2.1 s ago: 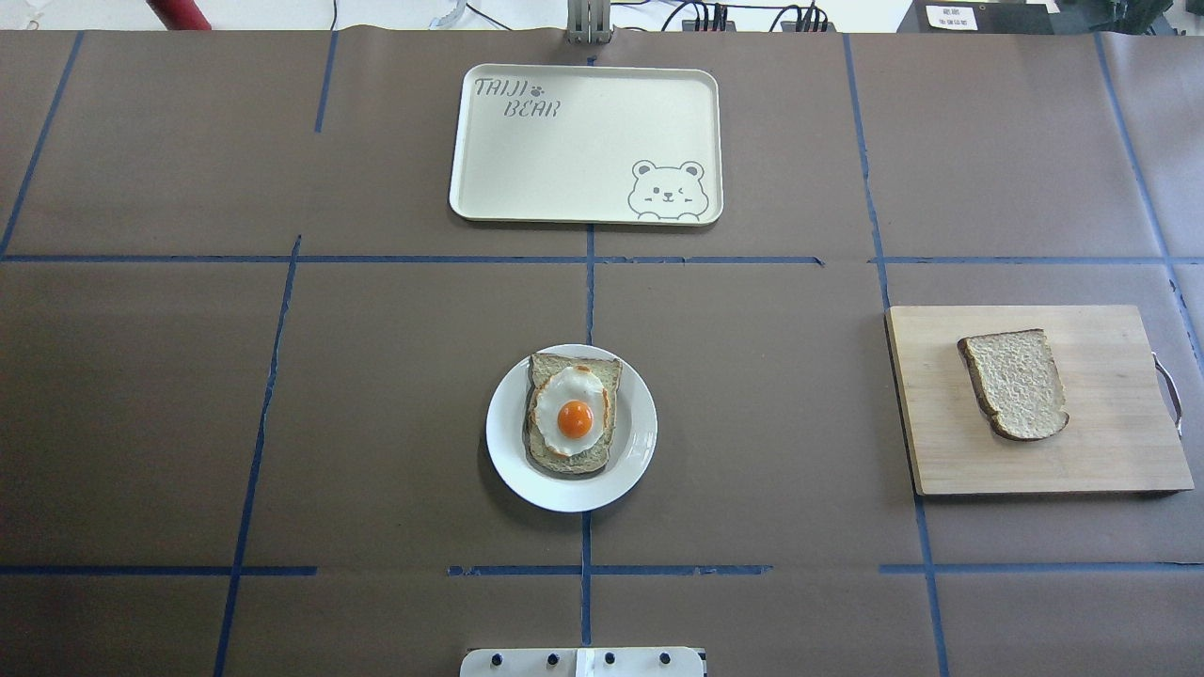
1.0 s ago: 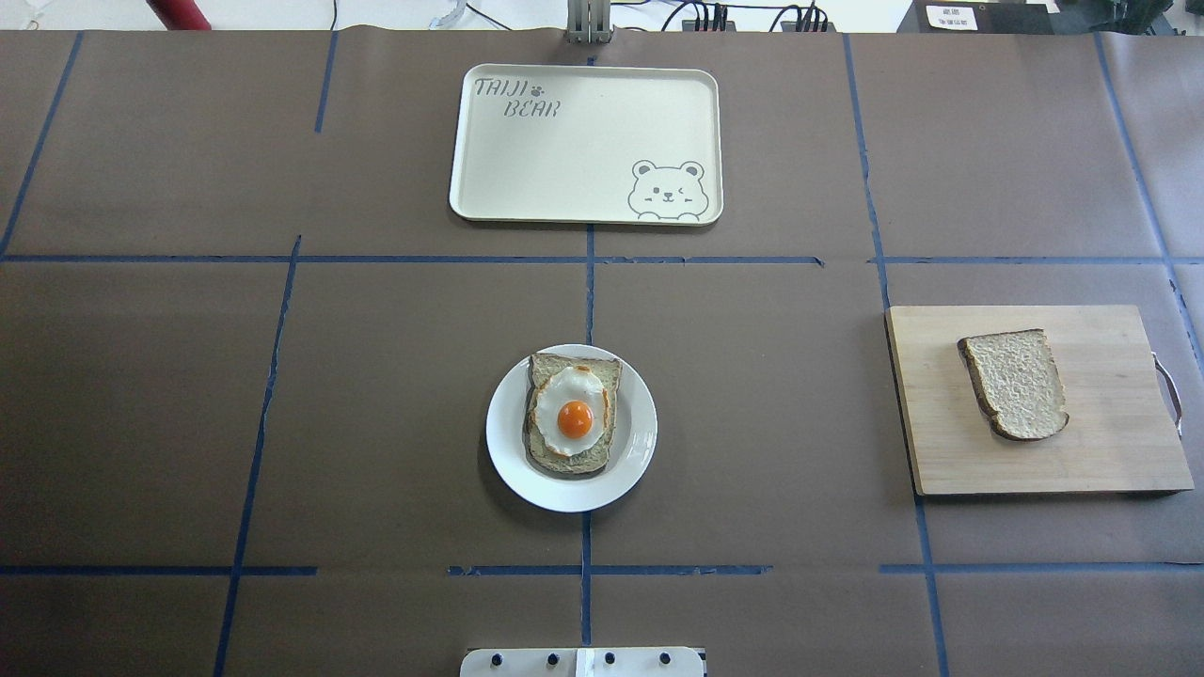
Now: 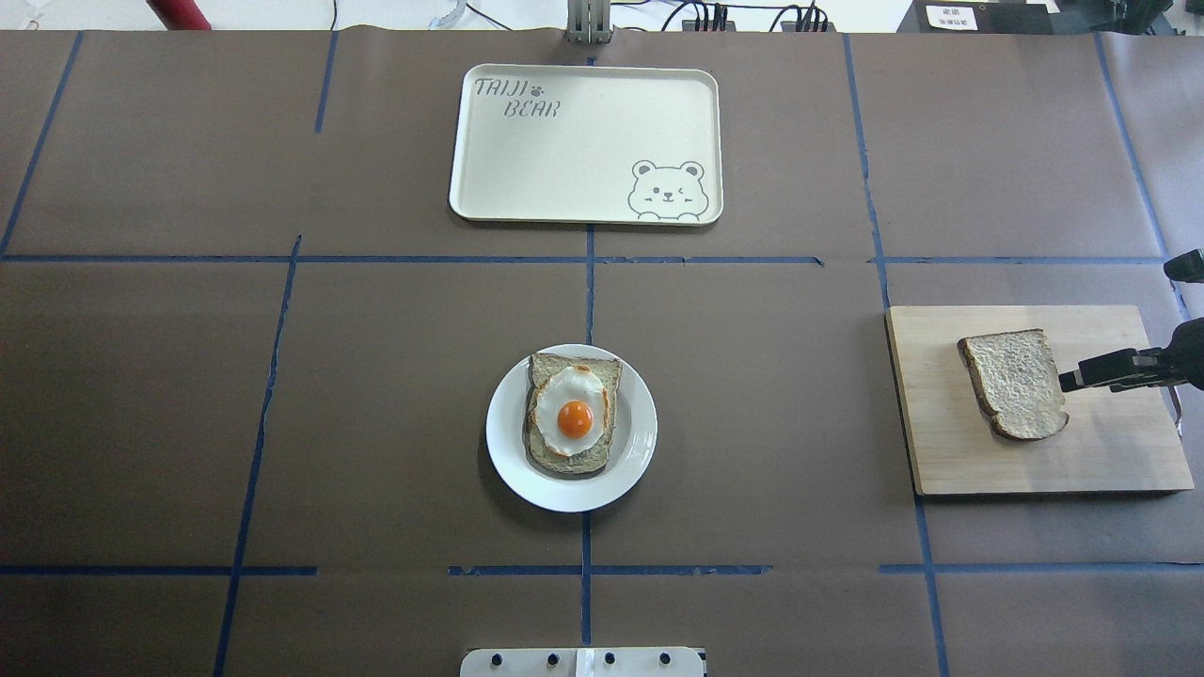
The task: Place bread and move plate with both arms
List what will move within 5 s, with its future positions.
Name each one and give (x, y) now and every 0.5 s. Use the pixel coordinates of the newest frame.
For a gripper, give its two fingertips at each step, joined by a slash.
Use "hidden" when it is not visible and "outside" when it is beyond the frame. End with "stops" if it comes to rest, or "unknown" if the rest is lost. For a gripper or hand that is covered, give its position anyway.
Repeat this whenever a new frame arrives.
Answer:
plain bread slice: (1016, 384) (1016, 384) (1016, 384) (1013, 384) (1000, 387) (986, 389) (869, 366) (751, 343) (662, 348) (605, 383) (564, 412)
robot's right gripper: (1059, 385)/(1104, 386) (1044, 404)/(1085, 403) (1029, 400)/(1066, 399) (1038, 400)/(1052, 400) (1045, 399)/(1047, 399) (1034, 397)/(1036, 397) (998, 370)/(1000, 370) (830, 328)/(831, 328) (656, 357)/(658, 357) (594, 399)/(596, 399) (599, 429)/(601, 430)

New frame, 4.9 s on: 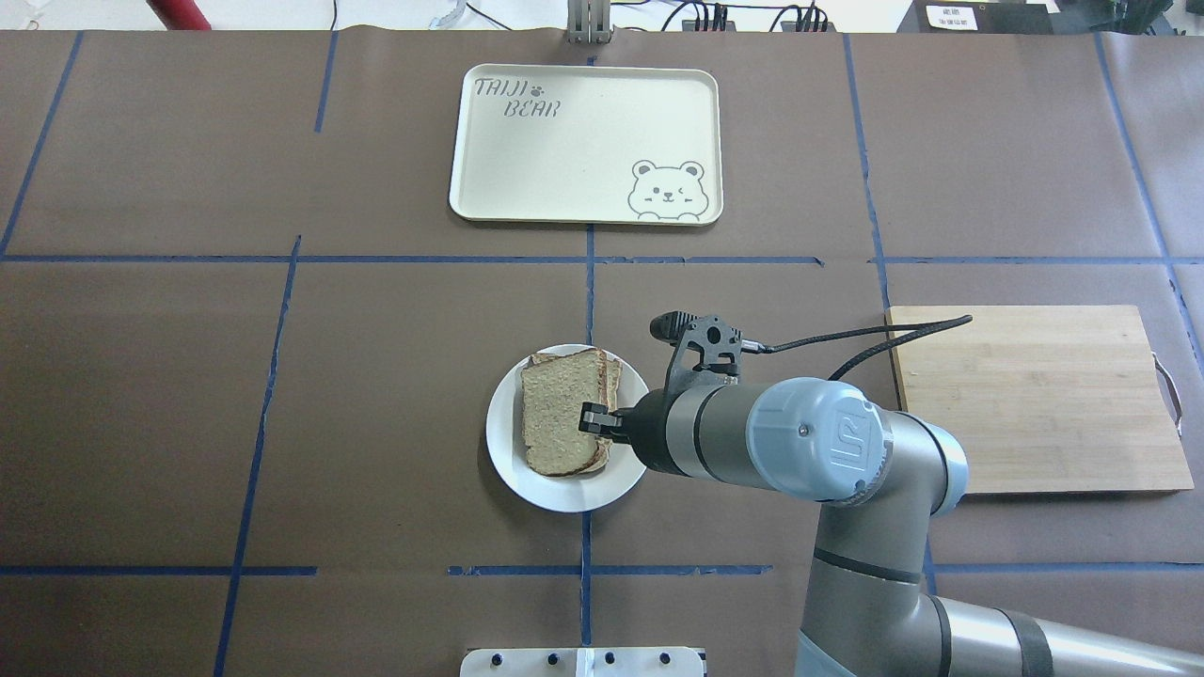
robot's left gripper: outside outside outside outside outside (69, 295)/(128, 295) (300, 354)/(358, 338) (436, 399)/(483, 369) (467, 411)/(498, 383) (491, 434)/(517, 410) (509, 440)/(523, 427)
robot's right gripper: (595, 424)/(597, 424) (608, 435)/(609, 436) (612, 410)/(646, 421) (716, 308)/(791, 322) (937, 238)/(1011, 234) outside outside outside stops

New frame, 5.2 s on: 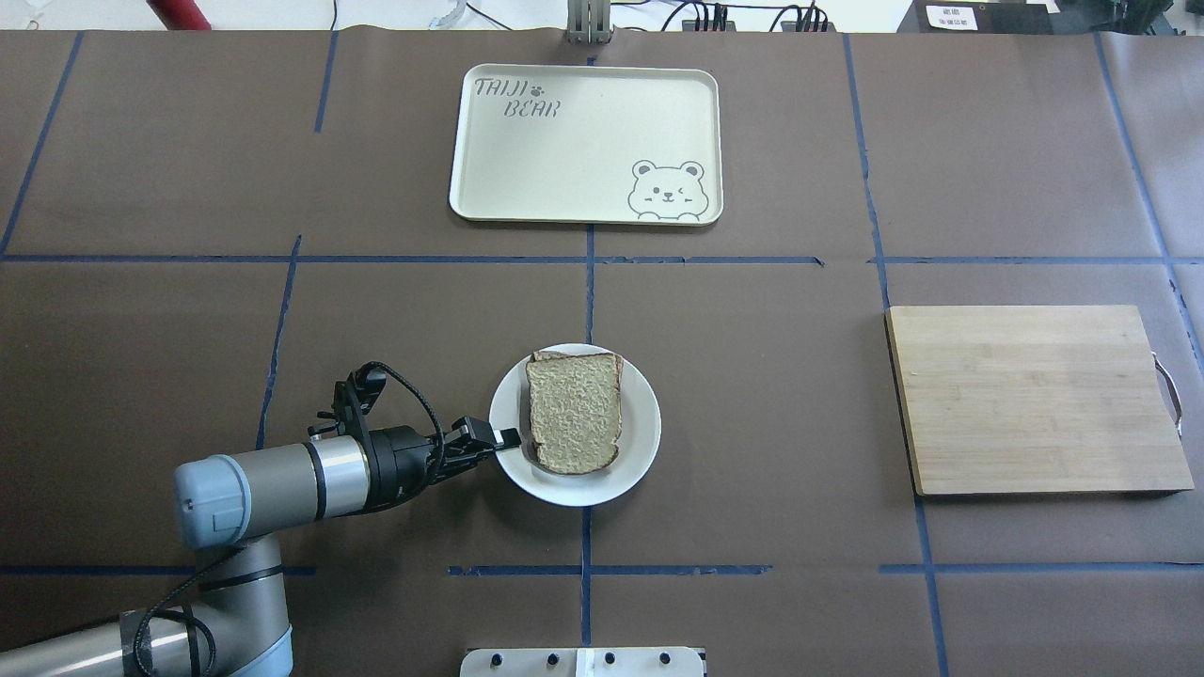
plain bread slice: (574, 412) (575, 408) (581, 307) (587, 193) (584, 139) (576, 117) stops
round white plate: (576, 425) (579, 423) (585, 321) (592, 205) (589, 150) (581, 126) (575, 133) stops
toast with fried egg: (576, 410) (577, 407) (583, 306) (589, 193) (586, 140) (578, 119) stops
robot's left gripper: (516, 436)/(521, 431) (521, 433)/(523, 431) (540, 364)/(541, 363) (555, 215)/(557, 213) (539, 157)/(541, 154) (529, 146)/(544, 123) (452, 146)/(496, 103) (280, 150)/(346, 142) outside/(64, 186) outside outside

